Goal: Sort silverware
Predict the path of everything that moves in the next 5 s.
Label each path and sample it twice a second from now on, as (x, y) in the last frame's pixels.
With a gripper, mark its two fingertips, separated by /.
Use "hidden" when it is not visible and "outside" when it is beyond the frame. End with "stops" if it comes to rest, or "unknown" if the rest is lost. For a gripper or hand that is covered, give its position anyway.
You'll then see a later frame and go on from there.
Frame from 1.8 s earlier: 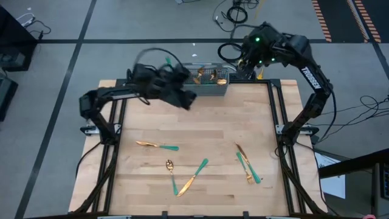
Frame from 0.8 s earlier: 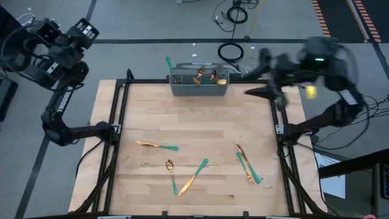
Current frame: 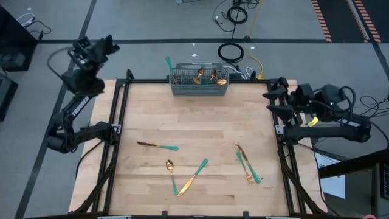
robot's left gripper: (111, 36)/(104, 39) (119, 58)/(114, 61) (125, 66)/(121, 67) (133, 69)/(129, 69) (142, 78)/(137, 80) (150, 84)/(146, 84) (152, 93)/(148, 94) (152, 105)/(148, 106) (152, 108)/(147, 109) (152, 108)/(147, 109) (155, 106)/(151, 108)
robot's right gripper: (266, 105)/(262, 95) (267, 109)/(263, 100) (287, 107)/(283, 97) (275, 106)/(273, 98) (261, 109)/(259, 104) (283, 96)/(279, 88) (222, 120)/(224, 114) (235, 162)/(240, 155) (247, 166)/(254, 161) (248, 168)/(255, 164) (249, 167)/(256, 164)

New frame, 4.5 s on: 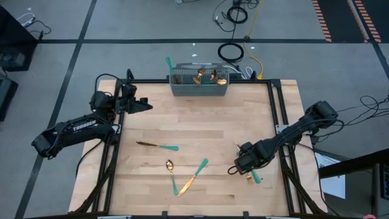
gold knife with green handle: (248, 163) (251, 163) (251, 163) (249, 161) (242, 149) (233, 131) (214, 101) (198, 66) (190, 69) (181, 72) (175, 74)
robot's left gripper: (152, 108)/(147, 109) (155, 106)/(151, 108) (156, 106)/(152, 107) (156, 106)/(152, 107) (156, 104)/(153, 105) (157, 99)/(153, 101) (157, 99)/(153, 101) stops
robot's right gripper: (248, 168)/(255, 164) (249, 167)/(256, 164) (252, 167)/(253, 166) (251, 165)/(251, 165) (243, 154)/(243, 154) (233, 136)/(233, 136) (212, 103)/(212, 103) (194, 66)/(194, 66) (179, 67)/(179, 67) (174, 73)/(174, 73) (173, 75)/(178, 71)

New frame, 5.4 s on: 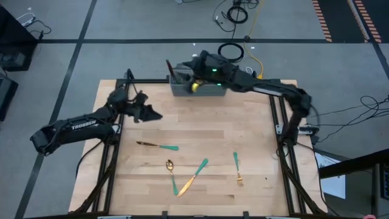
gold knife with green handle: (157, 145) (157, 145) (158, 145) (158, 144) (161, 143) (164, 143) (166, 142) (166, 142) (169, 141) (173, 140) (178, 138)
robot's left gripper: (162, 117)/(160, 119) (156, 129)/(157, 134) (158, 142)/(157, 148) (161, 147)/(160, 151) (167, 148)/(167, 148) (178, 137)/(178, 137) (150, 109)/(150, 109) (137, 100)/(137, 101) (137, 101)/(137, 101) (136, 100)/(136, 101) (134, 100)/(134, 101)
robot's right gripper: (177, 71)/(182, 63) (213, 80)/(218, 71) (215, 84)/(221, 74) (215, 89)/(219, 79) (215, 91)/(219, 82) (208, 109)/(211, 100) (187, 128)/(187, 119) (170, 137)/(168, 129) (173, 142)/(171, 134) (181, 141)/(181, 140) (189, 139)/(189, 139)

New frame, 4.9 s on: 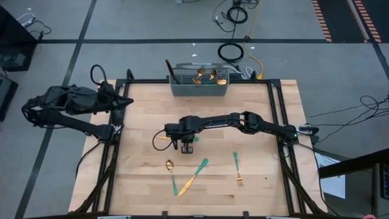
gold knife with green handle: (177, 138) (181, 141) (182, 141) (182, 141) (175, 132) (166, 122) (164, 102) (167, 76) (171, 60) (176, 65) (180, 73)
robot's right gripper: (189, 139)/(189, 139) (186, 134)/(186, 134) (185, 145)/(184, 137) (188, 147)/(187, 141) (187, 143)/(187, 143) (170, 130)/(170, 130) (161, 97)/(161, 97) (164, 68)/(164, 68) (173, 63)/(173, 63) (173, 65)/(176, 64) (171, 80)/(174, 75)

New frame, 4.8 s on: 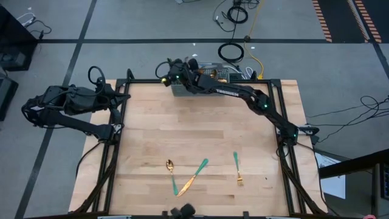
gold fork with green handle: (238, 168) hidden hidden hidden (236, 167) (235, 170) (196, 127) (190, 83) (191, 52) (188, 65) (184, 65)
robot's left gripper: (131, 96)/(131, 97) (131, 96)/(131, 97) (134, 98)/(134, 98) (134, 98)/(135, 99) (134, 98)/(135, 99) (134, 98)/(134, 99) (134, 98)/(134, 98) (134, 98)/(134, 98) (138, 86)/(139, 87) (162, 85)/(162, 85) (165, 73)/(165, 74)
robot's right gripper: (171, 66)/(176, 63) (211, 126)/(214, 120) (239, 166)/(245, 163) (235, 170)/(244, 168) (234, 172)/(242, 170) (236, 175)/(236, 175) (199, 135)/(199, 135) (176, 63)/(176, 63) (182, 49)/(182, 49) (182, 63)/(182, 63) (179, 65)/(179, 65)

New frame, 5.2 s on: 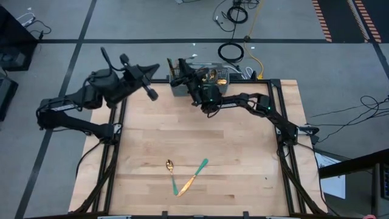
gold fork with green handle: (184, 62) (185, 73) (188, 74) (190, 75) (193, 76) (198, 77) stops
robot's left gripper: (159, 64)/(159, 65) (158, 61)/(158, 61) (158, 62)/(158, 62) (158, 62)/(158, 62) (158, 62)/(158, 63) (159, 64)/(159, 65) (157, 89)/(157, 89) (154, 128)/(154, 128) (152, 142)/(152, 142) (154, 136)/(154, 137) (155, 132)/(155, 133)
robot's right gripper: (181, 59)/(181, 59) (174, 76)/(174, 76) (176, 73)/(176, 73) (179, 71)/(179, 71) (182, 71)/(179, 72) (174, 70)/(171, 73) (177, 125)/(173, 124) (215, 147)/(215, 143) (204, 176)/(203, 171) (204, 181)/(199, 172) (200, 175)/(195, 168)

